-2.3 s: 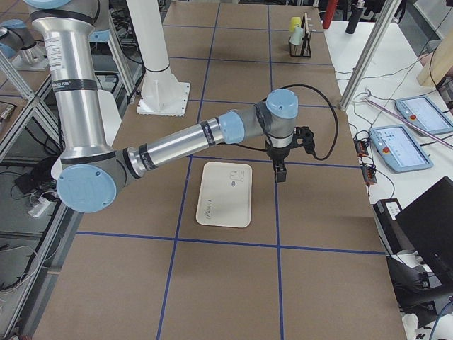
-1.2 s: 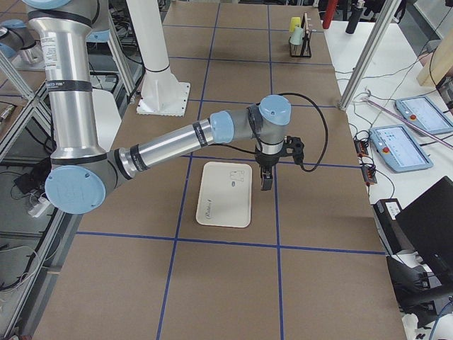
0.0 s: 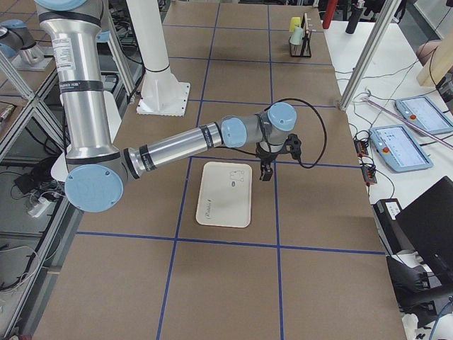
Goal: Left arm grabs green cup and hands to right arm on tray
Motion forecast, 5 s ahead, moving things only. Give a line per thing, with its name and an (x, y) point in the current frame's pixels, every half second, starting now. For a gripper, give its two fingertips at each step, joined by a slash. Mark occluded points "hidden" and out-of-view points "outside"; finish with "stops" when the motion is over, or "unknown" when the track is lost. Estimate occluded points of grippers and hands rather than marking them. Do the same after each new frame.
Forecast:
pale green cup: (297, 36) (297, 36) (297, 36) (297, 36) (297, 36) (297, 36) (299, 34) (300, 32) (300, 28) (297, 20) (287, 23)
robot's left gripper: (261, 1)/(261, 3) (265, 9)/(266, 13) (276, 15)/(278, 20) (287, 24)/(289, 31) (291, 28)/(294, 36) (295, 28)/(297, 36) (296, 28)/(298, 36) (297, 30)/(299, 36) (301, 19)/(303, 24) (298, 5)/(301, 10) (282, 21)/(287, 23)
robot's right gripper: (258, 158)/(262, 179) (257, 155)/(261, 175) (258, 152)/(263, 172) (259, 148)/(264, 167) (258, 147)/(264, 166) (258, 147)/(264, 166) (258, 147)/(264, 166) (259, 148)/(265, 167) (258, 149)/(264, 167) (263, 150)/(269, 168) (268, 138)/(273, 156)

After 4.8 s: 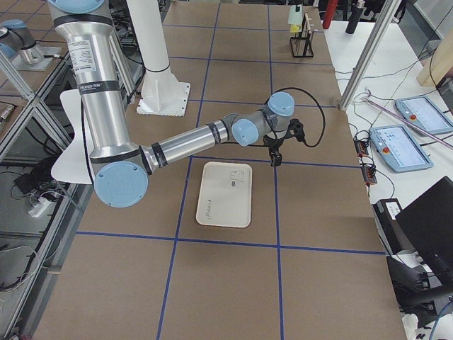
pale green cup: (295, 16) (277, 34) (265, 38) (257, 34) (252, 31) (248, 28) (244, 25) (242, 26) (241, 29) (239, 32) (237, 35)
robot's left gripper: (290, 11)/(294, 15) (273, 31)/(279, 31) (258, 41)/(264, 37) (250, 36)/(258, 28) (244, 32)/(251, 22) (239, 29)/(247, 18) (237, 26)/(245, 15) (236, 28)/(244, 17) (233, 30)/(241, 19) (233, 33)/(242, 22) (234, 35)/(242, 24)
robot's right gripper: (267, 145)/(273, 163) (267, 125)/(270, 143) (265, 97)/(264, 117) (261, 78)/(258, 99) (254, 56)/(250, 77) (248, 40)/(243, 60) (242, 34)/(236, 54) (240, 33)/(235, 52) (239, 34)/(234, 51) (237, 35)/(234, 44) (235, 39)/(235, 40)

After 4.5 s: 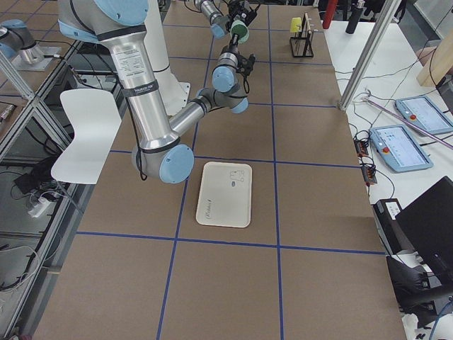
pale green cup: (239, 32) (237, 35) (237, 42) (253, 79) (267, 114) (274, 131) (281, 149) (283, 165) (255, 172) (245, 178) (234, 184)
robot's left gripper: (233, 33)/(242, 22) (234, 35)/(242, 24) (236, 33)/(248, 18) (253, 30)/(263, 15) (260, 36)/(267, 29) (263, 37)/(270, 32) (265, 36)/(272, 32) (268, 34)/(275, 32) (272, 29)/(277, 30) stops
robot's right gripper: (237, 35)/(234, 44) (235, 39)/(235, 40) (234, 47)/(234, 48) (250, 73)/(250, 73) (268, 122)/(268, 123) (281, 142)/(281, 143) (294, 161)/(294, 162) (285, 171)/(285, 171) (251, 179)/(251, 179) (235, 189)/(235, 190) (231, 192)/(232, 192)

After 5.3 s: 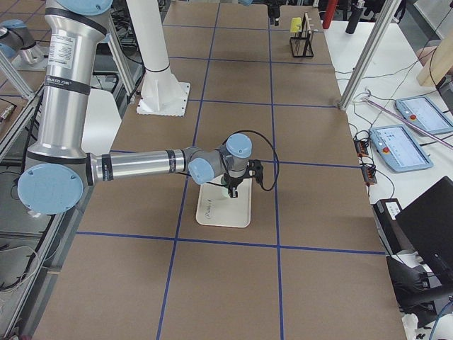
robot's left gripper: (272, 26)/(276, 27) (271, 25)/(275, 26) (270, 24)/(274, 25) (272, 20)/(274, 24) (265, 10)/(263, 15) (253, 5)/(250, 11) (249, 0)/(246, 5) outside outside outside outside
robot's right gripper: (230, 192)/(230, 193) (229, 190)/(230, 195) (232, 170)/(234, 190) (241, 158)/(244, 179) (244, 166)/(246, 188) (251, 178)/(255, 200) (254, 179)/(258, 201) (255, 185)/(258, 207) (244, 192)/(246, 215) stops

